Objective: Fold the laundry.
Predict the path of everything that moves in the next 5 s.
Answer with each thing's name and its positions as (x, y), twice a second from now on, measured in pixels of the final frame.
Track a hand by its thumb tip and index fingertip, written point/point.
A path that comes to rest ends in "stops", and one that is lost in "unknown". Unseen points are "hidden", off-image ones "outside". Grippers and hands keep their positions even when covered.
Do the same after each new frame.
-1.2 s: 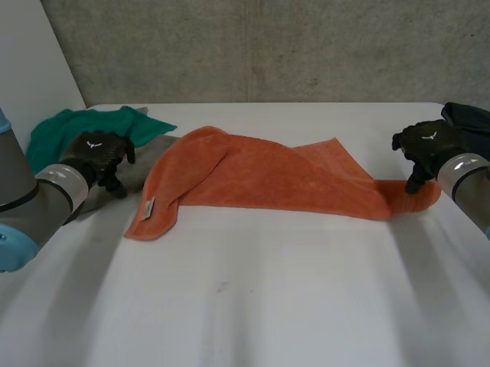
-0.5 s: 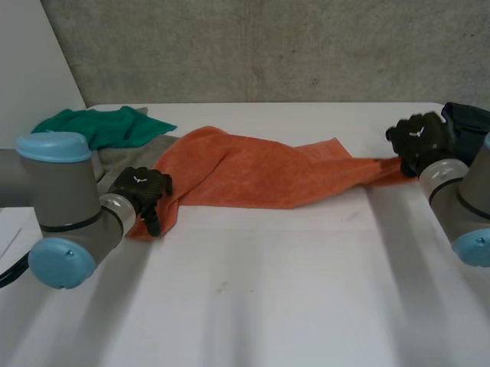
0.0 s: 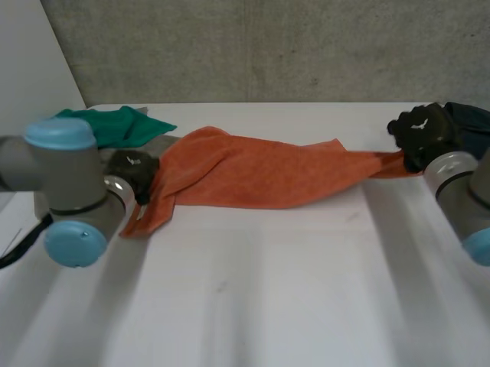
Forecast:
orange towel: (254, 173) (276, 169) (297, 165) (301, 173) (278, 200) (254, 228) (250, 234) (251, 231) (277, 197) (317, 142) (311, 125)
left gloved robot hand: (143, 202)/(155, 186) (142, 184)/(153, 170) (141, 165)/(151, 153) (140, 157)/(150, 146) (141, 163)/(150, 152) (142, 169)/(151, 157) (143, 175)/(152, 162) (140, 185)/(148, 173) (116, 140)/(124, 130) (81, 54)/(88, 47) (155, 172)/(164, 117)
right gloved robot hand: (412, 168)/(403, 151) (441, 133)/(432, 113) (470, 99)/(461, 75) (470, 106)/(459, 78) (429, 176)/(410, 141) (387, 245)/(361, 205) (375, 249)/(354, 214) (389, 224)/(372, 198) (409, 141)/(395, 126) (427, 25)/(417, 21) outside

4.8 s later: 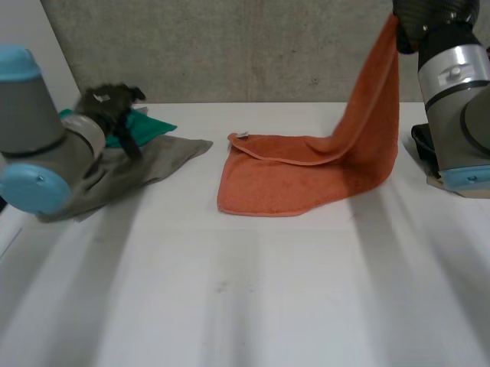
orange towel: (325, 147) (299, 122) (281, 141) (252, 159) (228, 174) (230, 174) (231, 174) (232, 174) (237, 161) (249, 127) (252, 94)
left gloved robot hand: (136, 157)/(143, 98) (179, 187)/(185, 148) (187, 204)/(189, 183) (151, 218)/(159, 185) (123, 228)/(135, 188) (122, 227)/(135, 193) (120, 225)/(136, 198) (119, 223)/(134, 203) (106, 183)/(119, 169) (77, 88)/(86, 79) (66, 50)/(71, 43)
right gloved robot hand: (405, 50)/(398, 24) outside outside outside (363, 206)/(350, 184) (366, 205)/(353, 184) (369, 205)/(356, 184) (371, 205)/(359, 183) (386, 170)/(376, 149) (426, 83)/(417, 64) (430, 55)/(424, 35)

